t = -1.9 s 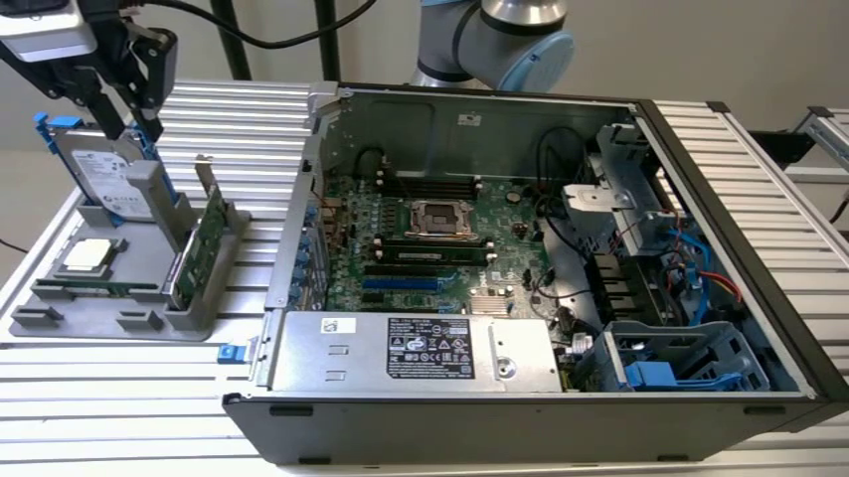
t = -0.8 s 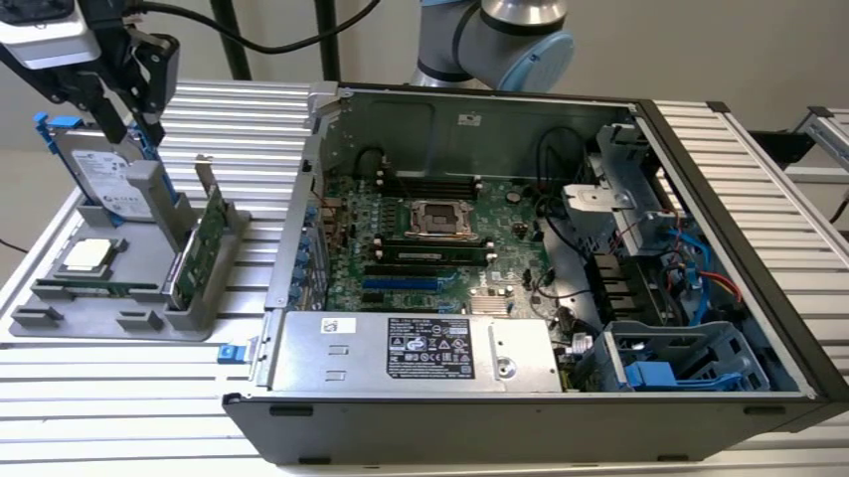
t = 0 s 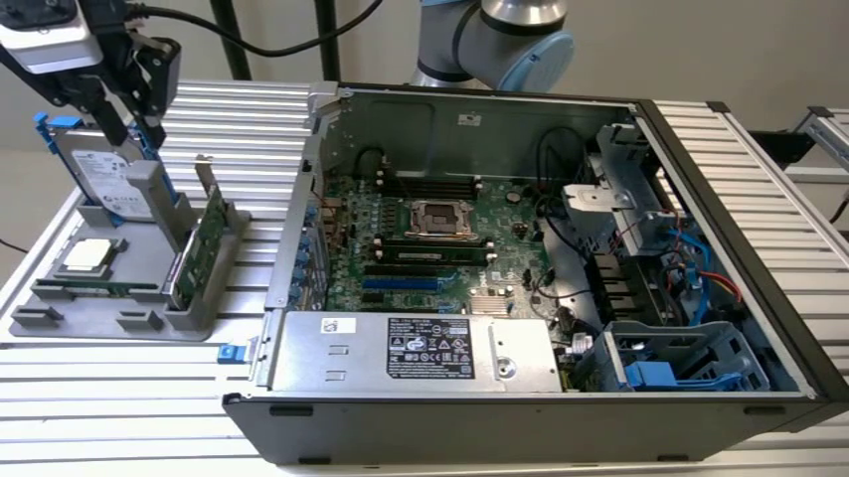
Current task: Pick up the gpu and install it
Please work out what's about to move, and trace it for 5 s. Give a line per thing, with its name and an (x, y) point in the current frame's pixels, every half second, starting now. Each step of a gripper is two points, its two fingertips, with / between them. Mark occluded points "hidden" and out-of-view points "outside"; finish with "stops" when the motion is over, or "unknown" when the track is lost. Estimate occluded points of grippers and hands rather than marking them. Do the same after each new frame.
gripper: (178, 135)/(83, 129) (179, 137)/(84, 131) (179, 138)/(85, 133) (180, 140)/(85, 134) (180, 142)/(86, 136) (181, 145)/(87, 139) (181, 148)/(86, 142) (180, 150)/(86, 144) stops

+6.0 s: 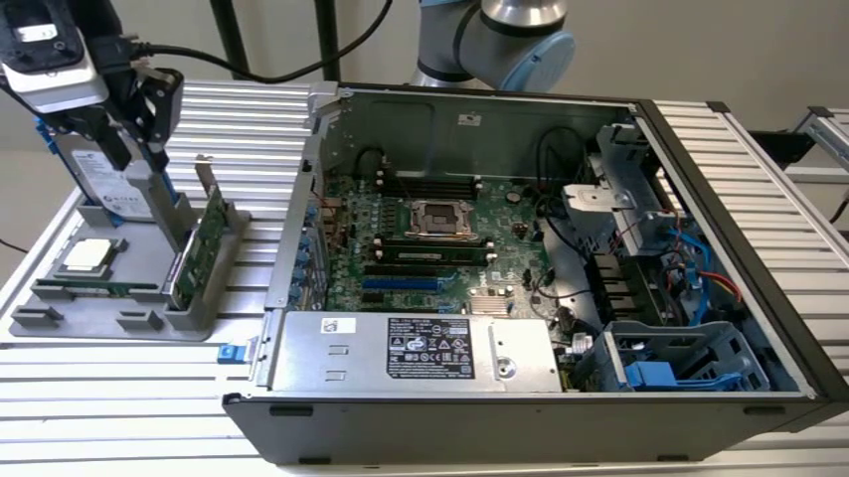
gripper: (181, 160)/(87, 155) (181, 162)/(87, 157) (181, 164)/(87, 159) (181, 166)/(88, 161) (182, 168)/(88, 163) (182, 170)/(89, 164) (183, 171)/(89, 165) stops

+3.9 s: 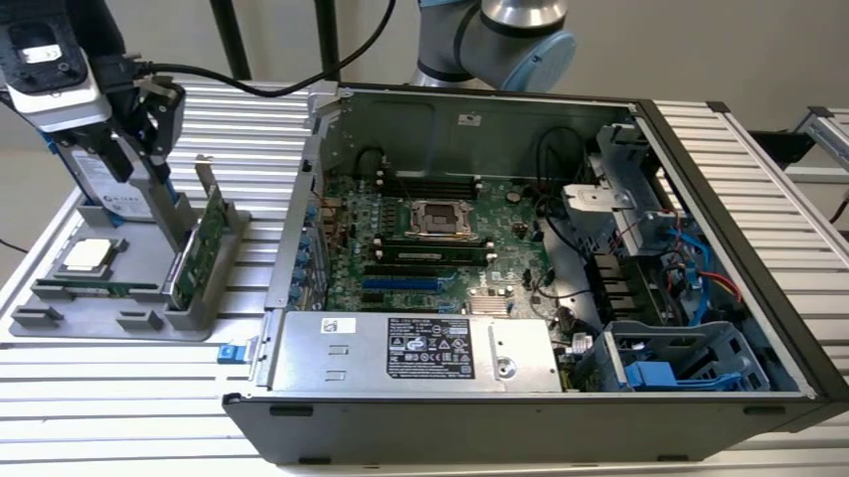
gripper: (183, 173)/(90, 167) (183, 175)/(90, 169) (183, 177)/(90, 171) (184, 179)/(91, 173) (184, 181)/(91, 175) (184, 182)/(92, 177) (185, 184)/(93, 179) (186, 186)/(93, 180) stops

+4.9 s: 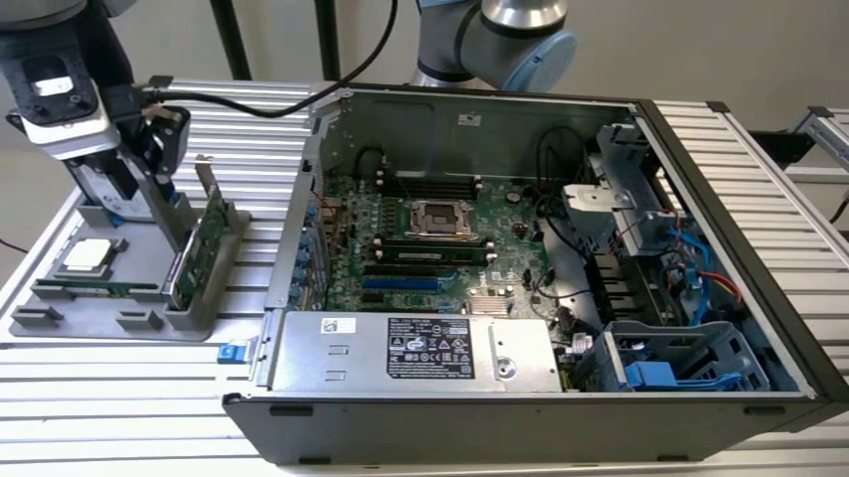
gripper: (187, 191)/(96, 185) (188, 192)/(96, 187) (188, 194)/(97, 189) (189, 197)/(99, 192) (190, 199)/(100, 194) (191, 200)/(101, 195) (192, 202)/(103, 197) (193, 203)/(104, 198) stops

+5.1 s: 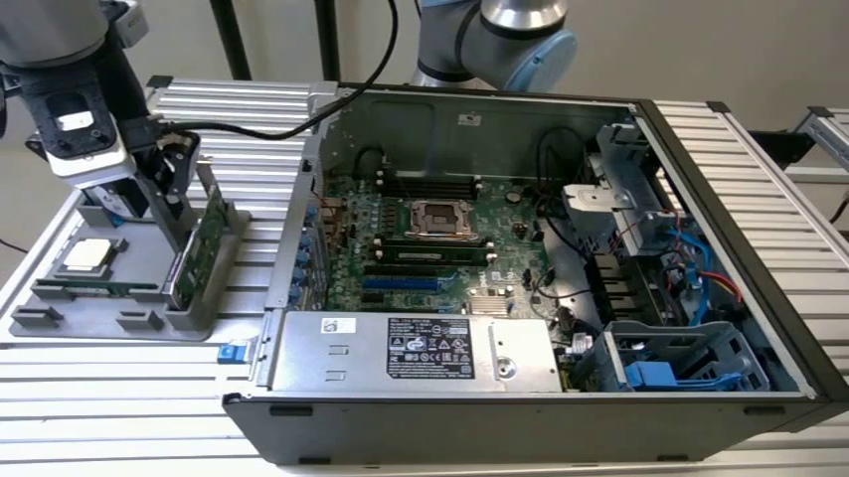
gripper: (196, 209)/(108, 205) (196, 211)/(109, 206) (197, 213)/(110, 208) (198, 214)/(111, 210) (199, 216)/(112, 211) (199, 218)/(113, 213) (200, 219)/(114, 214) (201, 221)/(115, 216) stops

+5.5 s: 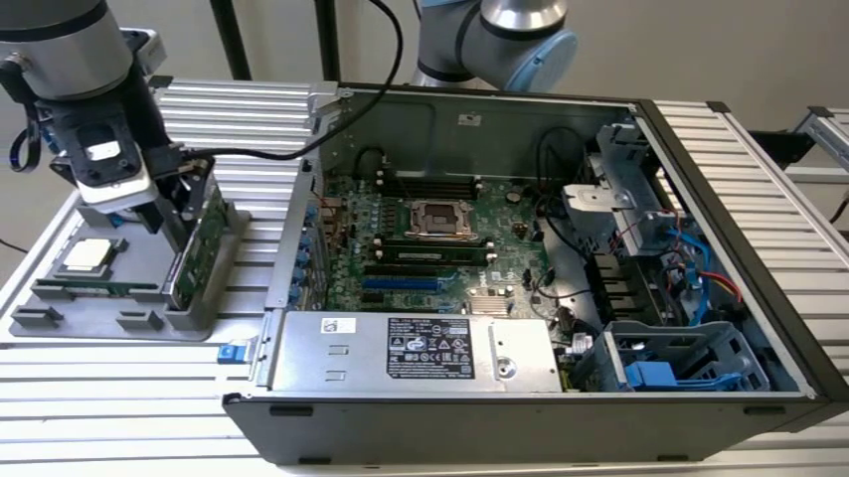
gripper: (208, 226)/(123, 221) (212, 226)/(128, 222) (214, 227)/(130, 223) (214, 229)/(131, 225) (215, 231)/(132, 226) (215, 232)/(132, 228) (216, 233)/(133, 228) (216, 235)/(134, 230) stops

